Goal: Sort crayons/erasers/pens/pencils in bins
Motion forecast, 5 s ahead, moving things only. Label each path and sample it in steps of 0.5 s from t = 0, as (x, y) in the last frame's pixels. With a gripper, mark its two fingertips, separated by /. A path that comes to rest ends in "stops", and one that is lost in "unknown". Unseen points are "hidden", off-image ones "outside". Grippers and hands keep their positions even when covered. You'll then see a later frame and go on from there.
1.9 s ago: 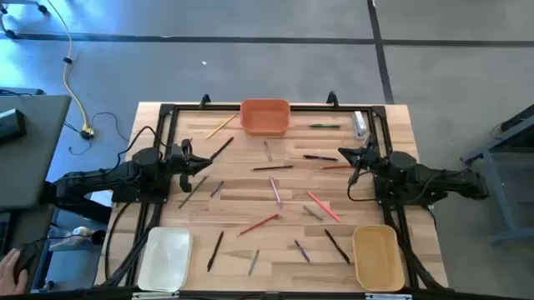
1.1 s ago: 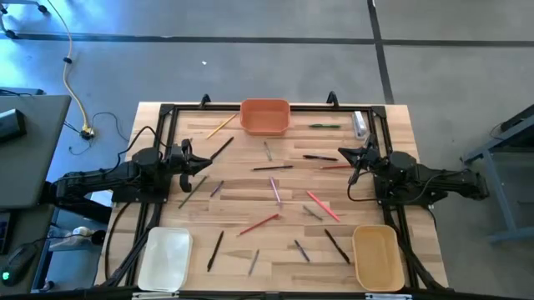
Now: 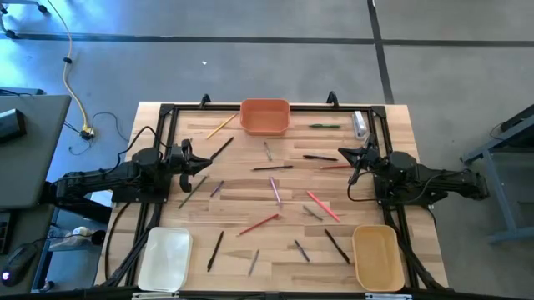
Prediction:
robot's right gripper: (338, 149)/(338, 149) (337, 150)/(337, 150) (341, 145)/(341, 145) (331, 146)/(331, 146) (328, 149)/(328, 149) (326, 162)/(326, 162) (326, 164)/(326, 164) (320, 160)/(320, 160) (326, 167)/(328, 162) (323, 169)/(324, 163) (323, 171)/(324, 166)

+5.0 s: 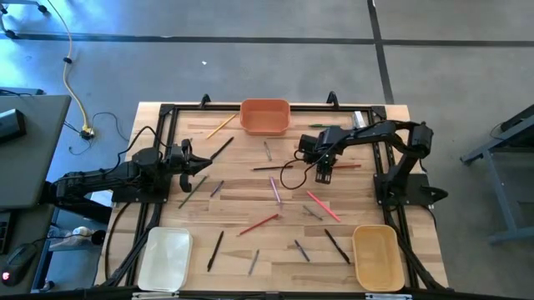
red-brown pencil: (340, 167) (341, 172) (338, 178) (337, 187) (347, 216) (365, 243) (378, 259) (382, 262) (384, 259) (383, 253) (380, 255)
robot's right gripper: (323, 171)/(324, 167) (324, 170)/(324, 170) (323, 169)/(324, 168) (321, 168)/(322, 168) (335, 196)/(336, 195) (355, 219)/(356, 219) (367, 233)/(368, 233) (370, 238)/(371, 238) (368, 237)/(369, 237) (364, 234)/(364, 233) (361, 236)/(362, 236)

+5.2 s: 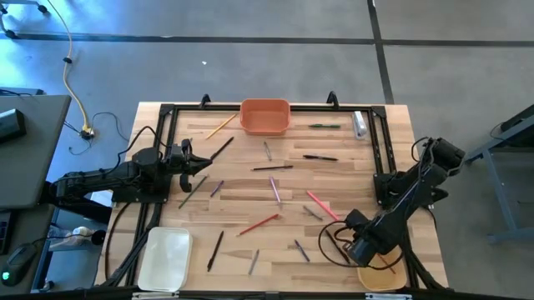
robot's left gripper: (213, 162)/(213, 162) (213, 162)/(213, 162) (213, 162)/(213, 162) (213, 162)/(213, 162) (213, 162)/(213, 162) (209, 157)/(209, 157) (222, 160)/(222, 160) (222, 156)/(222, 156) (222, 144)/(224, 147) stops
robot's right gripper: (361, 237)/(362, 236) (364, 241)/(364, 240) (365, 244)/(368, 240) (348, 228)/(348, 228) (318, 200)/(318, 200) (312, 176)/(312, 176) (311, 171)/(311, 171) stops

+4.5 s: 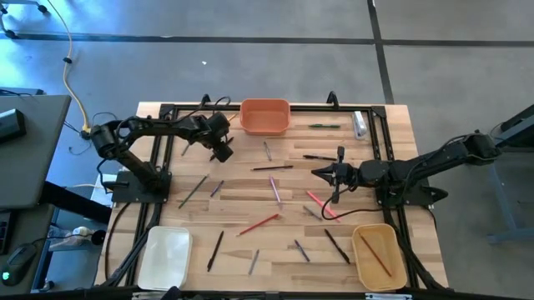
black pen: (221, 148) (221, 148) (221, 148) (221, 148) (221, 148) (221, 149) (222, 151) (222, 151) (220, 150) (219, 155) (218, 162)
white plastic bin: (165, 259) (165, 259) (165, 259) (165, 259) (165, 259) (168, 258) (177, 256) stops
robot's left gripper: (218, 143)/(223, 148) (218, 144)/(222, 148) (219, 142)/(223, 148) (225, 140)/(230, 146) (224, 139)/(228, 144) (226, 142)/(228, 145) (229, 148)/(230, 150) (232, 149)/(233, 151) (233, 145)/(236, 150) (236, 151)/(236, 152) (232, 158)/(232, 158)

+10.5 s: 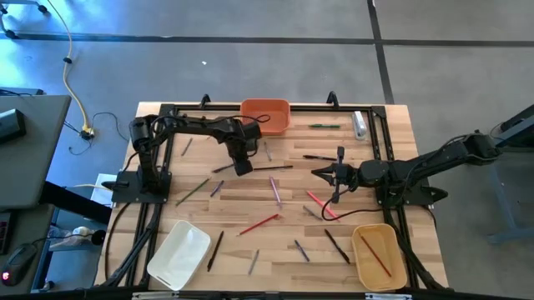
black pen: (227, 167) (225, 184) (215, 208) (203, 233) (197, 251) (192, 266) stops
robot's left gripper: (242, 161)/(242, 161) (241, 178)/(242, 179) (236, 205)/(236, 205) (207, 236)/(207, 236) (202, 246)/(203, 247) (199, 245)/(202, 249) (199, 237)/(200, 240) (210, 237)/(210, 237) (228, 252)/(228, 252) (218, 236)/(218, 236) (214, 245)/(214, 245)

